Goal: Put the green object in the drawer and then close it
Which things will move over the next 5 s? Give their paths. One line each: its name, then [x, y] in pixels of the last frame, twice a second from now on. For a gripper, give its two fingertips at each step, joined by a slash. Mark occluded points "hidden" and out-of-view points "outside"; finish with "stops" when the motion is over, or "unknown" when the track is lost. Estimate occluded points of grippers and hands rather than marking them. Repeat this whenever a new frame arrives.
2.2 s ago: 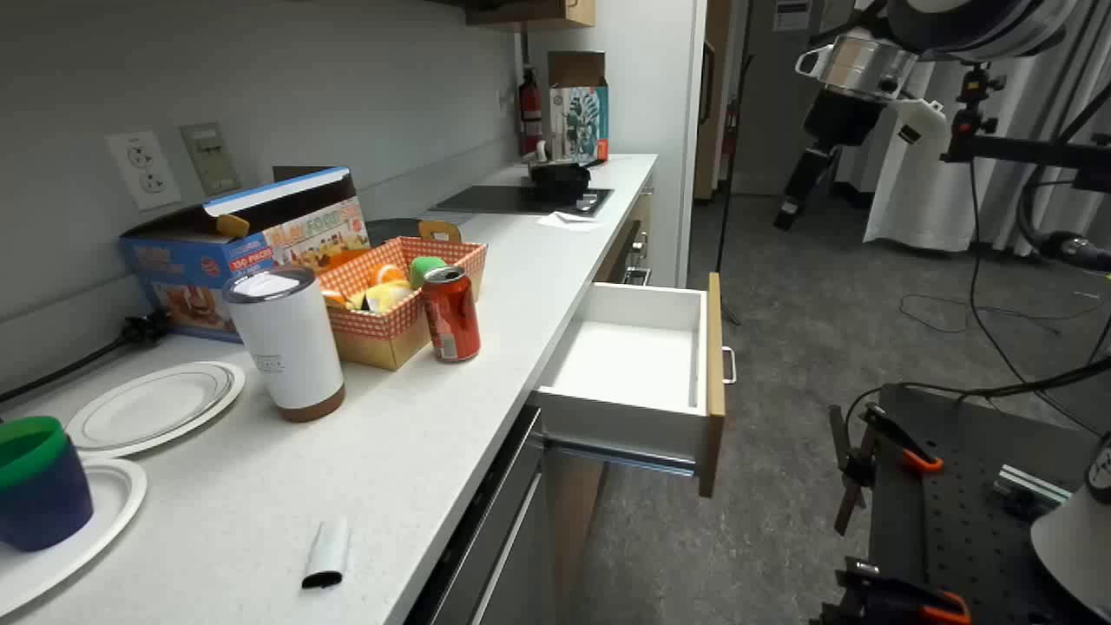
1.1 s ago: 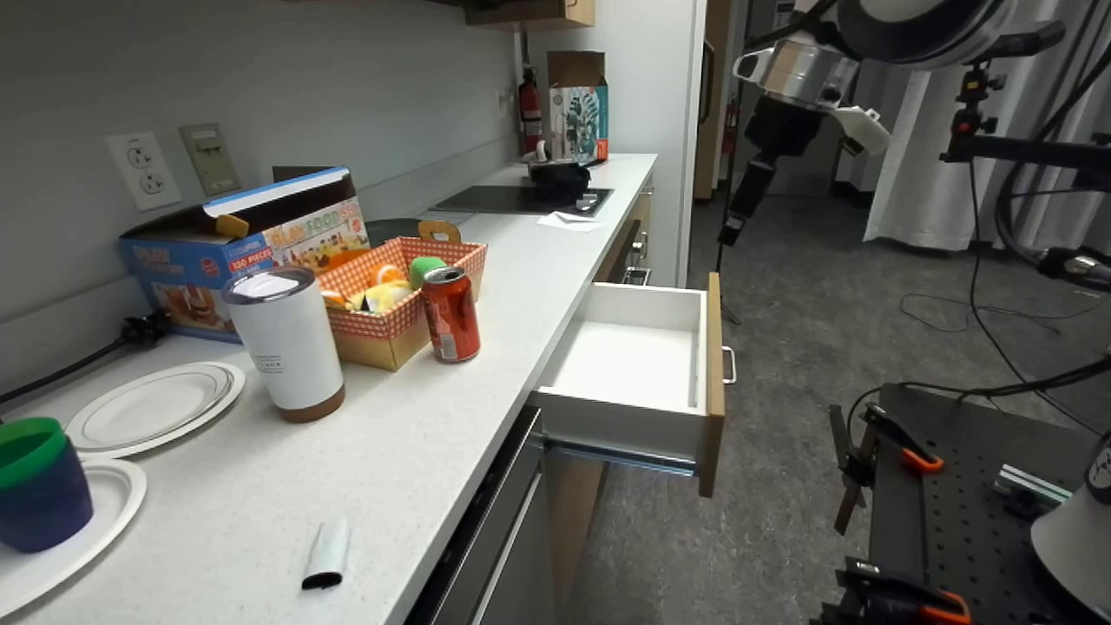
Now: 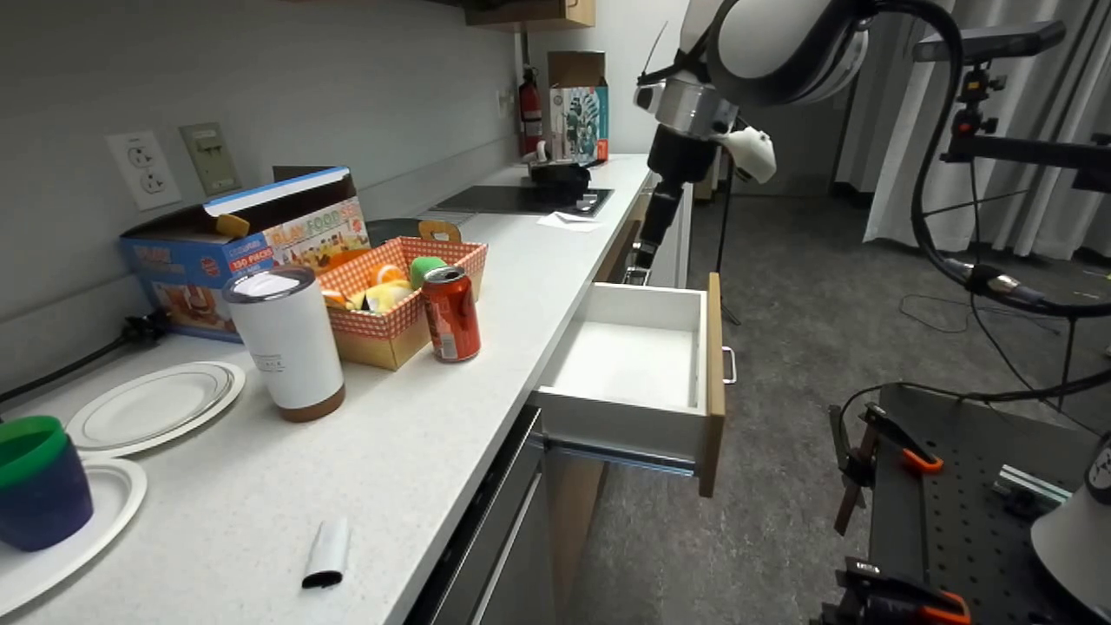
green plush pear: [429, 278] [429, 278] [429, 278] [429, 278] [429, 278] [429, 278] [428, 277] [423, 273] [410, 257] [418, 203] [486, 182]
gripper: [651, 239]/[642, 263] [571, 181]/[563, 204] [522, 195]/[515, 219] [517, 193]/[509, 218] [486, 211]/[476, 237] [450, 229]/[436, 256] [443, 239]/[429, 269] [435, 260]/[426, 278] [414, 246]/[412, 251] [417, 191]/[415, 194] [486, 158]/[484, 160]

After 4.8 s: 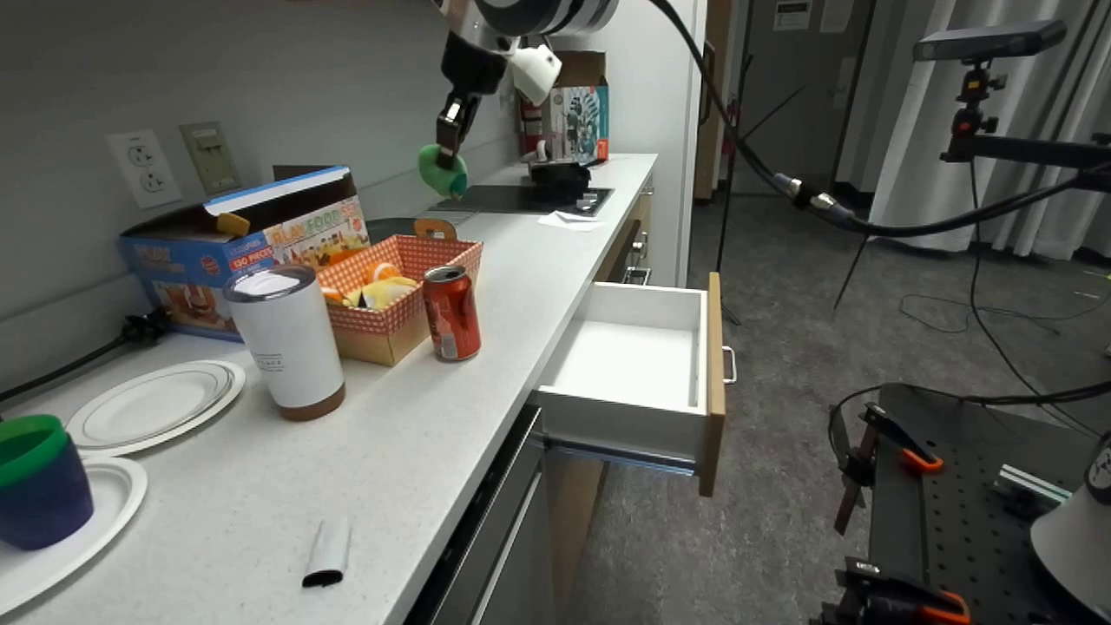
green plush pear: [443, 172] [550, 196] [607, 248] [660, 302] [647, 335] [620, 335] [614, 324] stops
gripper: [448, 161]/[446, 163] [552, 184]/[550, 187] [629, 242]/[627, 245] [663, 292]/[662, 295] [650, 324]/[648, 327] [629, 316]/[618, 329] [624, 279]/[601, 304] [645, 260]/[624, 285] [676, 243]/[657, 269] [680, 247]/[661, 273] [723, 253]/[704, 279]

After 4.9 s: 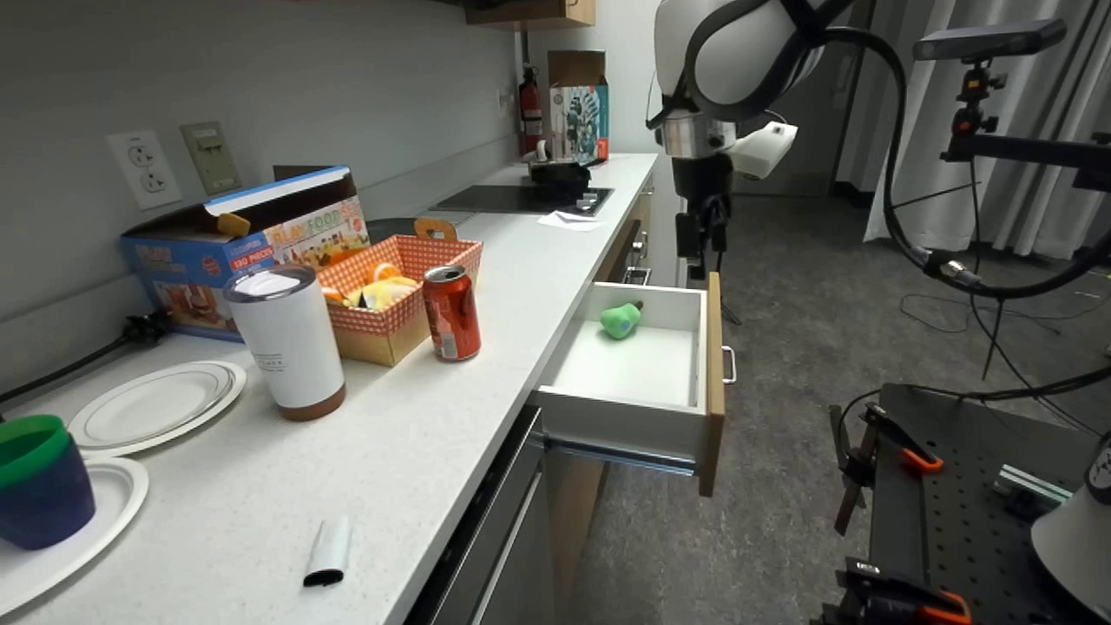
green plush pear: [620, 321] [620, 321] [620, 321] [608, 321] [583, 319] hidden hidden hidden hidden hidden hidden
white drawer with wooden front: [632, 375] [632, 375] [630, 375] [601, 372] [557, 367] [516, 362] [502, 360] stops
gripper: [718, 250]/[698, 276] [759, 290]/[740, 314] [748, 307]/[730, 330] [719, 319]/[699, 338] [673, 329]/[651, 347] [623, 317]/[601, 336] [612, 318]/[588, 336] [624, 306]/[600, 322] [621, 276]/[595, 289] [626, 250]/[602, 260] [647, 233]/[627, 241]

